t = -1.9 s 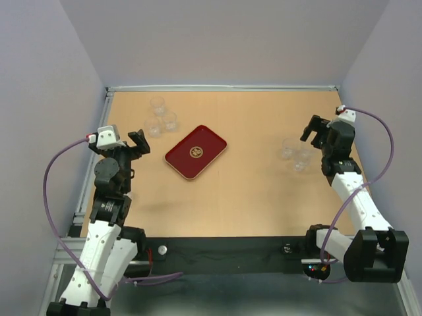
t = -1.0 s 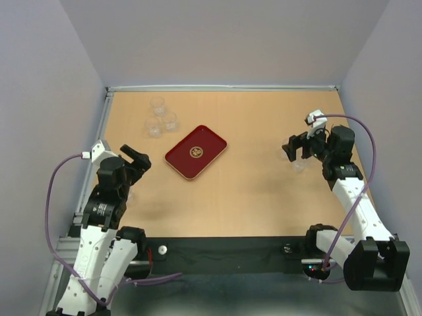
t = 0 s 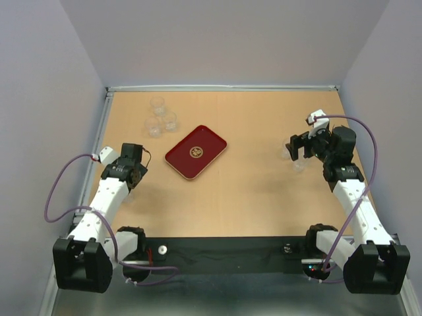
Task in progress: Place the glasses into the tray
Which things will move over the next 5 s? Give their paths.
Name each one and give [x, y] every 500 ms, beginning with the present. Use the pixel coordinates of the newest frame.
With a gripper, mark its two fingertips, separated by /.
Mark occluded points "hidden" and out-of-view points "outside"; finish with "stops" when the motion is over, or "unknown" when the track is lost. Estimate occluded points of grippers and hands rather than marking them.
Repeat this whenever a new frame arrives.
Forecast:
clear glass tumbler: [127, 194] [129, 191] [137, 181] [155, 161] [180, 138] [193, 131] [198, 131] stops
robot's left gripper: [125, 188]/[137, 174] [128, 182]/[131, 178] [134, 177]/[134, 177] [154, 151]/[154, 151] [184, 134]/[184, 134] [199, 127]/[199, 127] [206, 128]/[206, 128] [203, 125]/[214, 128] [185, 111]/[205, 116] [160, 128]/[182, 132] [156, 123]/[179, 127]
robot's right gripper: [287, 144]/[308, 133] [288, 143]/[310, 133] [290, 142]/[312, 132] [290, 142]/[312, 132] [290, 142]/[312, 132] [290, 142]/[312, 132] [291, 142]/[313, 132] [292, 142]/[315, 132] [293, 144]/[315, 135] [290, 147]/[311, 142] [307, 144]/[320, 145]

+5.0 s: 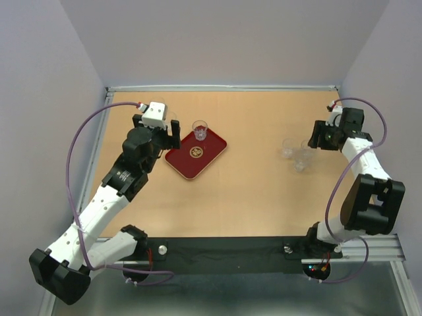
clear glass tumbler: [307, 149] [307, 149] [309, 148] [316, 137] [313, 121] [269, 126] [234, 133] [217, 137] [213, 137] stops
robot's left gripper: [156, 123]/[179, 127] [153, 123]/[176, 127] [152, 123]/[175, 126] [151, 123]/[174, 127] [150, 123]/[173, 126] [149, 123]/[172, 126] [148, 124]/[171, 127] stops
robot's right gripper: [309, 144]/[321, 145] [313, 147]/[319, 148] [316, 148]/[317, 148] [325, 135]/[325, 135] [325, 116]/[326, 116] [276, 119]/[276, 119] [237, 127]/[237, 127] [220, 131]/[220, 131] [216, 133]/[217, 132] [212, 137]/[220, 128] [214, 129]/[225, 118]

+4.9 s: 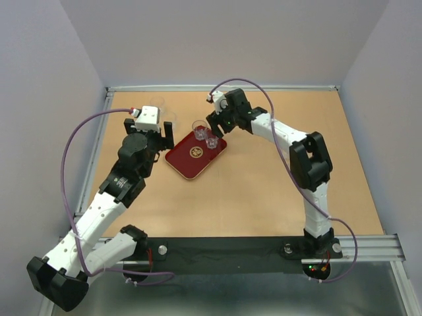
clear glass tumbler: hidden hidden hidden hidden [153, 128] [153, 128] [152, 128] [152, 128] [151, 128] [164, 130] [182, 134]
robot's left gripper: [146, 124]/[169, 126] [146, 124]/[170, 126] [146, 127]/[170, 129] [134, 123]/[158, 123] [130, 124]/[148, 117] [141, 135]/[154, 125] [142, 132]/[151, 124] [144, 130]/[147, 127] [144, 130]/[144, 130] [150, 128]/[150, 128] [177, 134]/[177, 134]
robot's right gripper: [213, 133]/[223, 123] [224, 135]/[235, 121] [263, 135]/[278, 122] [280, 136]/[298, 128] [282, 132]/[300, 123] stops

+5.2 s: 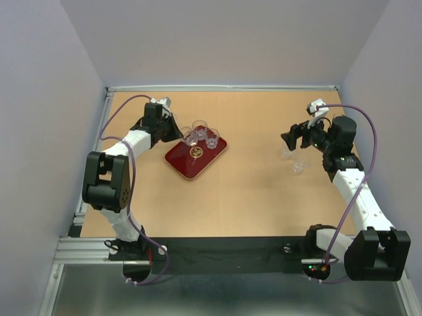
clear glass tumbler: [301, 163] [301, 163] [301, 163] [301, 163] [301, 163] [301, 163] [300, 163] [298, 164] [296, 164] [264, 162] [217, 161]
robot's left gripper: [182, 135]/[182, 135] [183, 135]/[183, 135] [179, 136]/[186, 135] [175, 125]/[189, 124] [152, 126]/[174, 126] [134, 134]/[158, 133] [131, 134]/[156, 132] [131, 134]/[156, 132] [131, 134]/[156, 132] [129, 133]/[153, 131] [122, 134]/[147, 130]
robot's right gripper: [281, 134]/[299, 124] [281, 134]/[299, 124] [281, 134]/[299, 124] [282, 135]/[300, 125] [294, 133]/[314, 125] [303, 141]/[321, 137] [303, 153]/[314, 151] [305, 158]/[307, 158] [302, 157]/[303, 157] [268, 157]/[268, 156] [215, 153]/[215, 152]

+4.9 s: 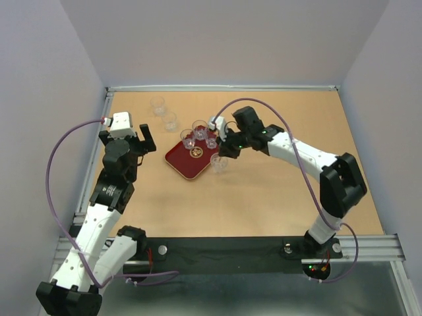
clear glass tumbler: [219, 163] [206, 153] [200, 147] stops
robot's left gripper: [123, 134]/[148, 131] [122, 134]/[147, 130] [122, 134]/[148, 130] [123, 134]/[148, 130] [124, 134]/[149, 130] [135, 132]/[159, 130] [146, 131]/[166, 127] [152, 128]/[167, 119] [158, 123]/[167, 117] [160, 120]/[165, 117] [163, 122]/[163, 122]
robot's right gripper: [220, 154]/[220, 153] [201, 147]/[201, 146] [200, 141]/[200, 140] [200, 142]/[203, 135] [205, 129]/[209, 121] [250, 130]/[256, 122] [290, 135]/[298, 131] [292, 135]/[301, 132] stops

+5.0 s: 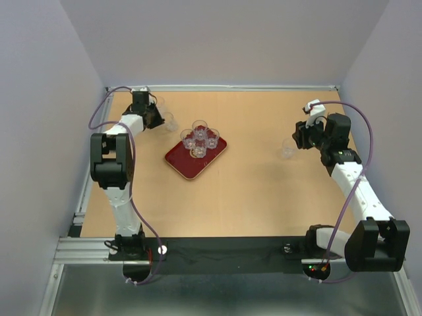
clear glass tumbler: [169, 122] [174, 122] [173, 136] [176, 142] [177, 149] stops
robot's left gripper: [163, 122]/[163, 122] [167, 122]/[167, 121] [166, 136]/[166, 136] [169, 141]/[169, 141] [172, 148]/[172, 148] [171, 145]/[172, 145] [166, 145]/[175, 144] [157, 130]/[172, 129] [135, 139]/[155, 137] [129, 137]/[150, 134] [129, 136]/[150, 134]
robot's right gripper: [293, 135]/[302, 131] [293, 135]/[301, 131] [292, 136]/[301, 133] [293, 136]/[301, 132] [293, 136]/[302, 132] [293, 136]/[302, 132] [293, 136]/[302, 132] [289, 142]/[297, 137] [287, 148]/[295, 144] [294, 144]/[302, 143] [296, 146]/[299, 146]

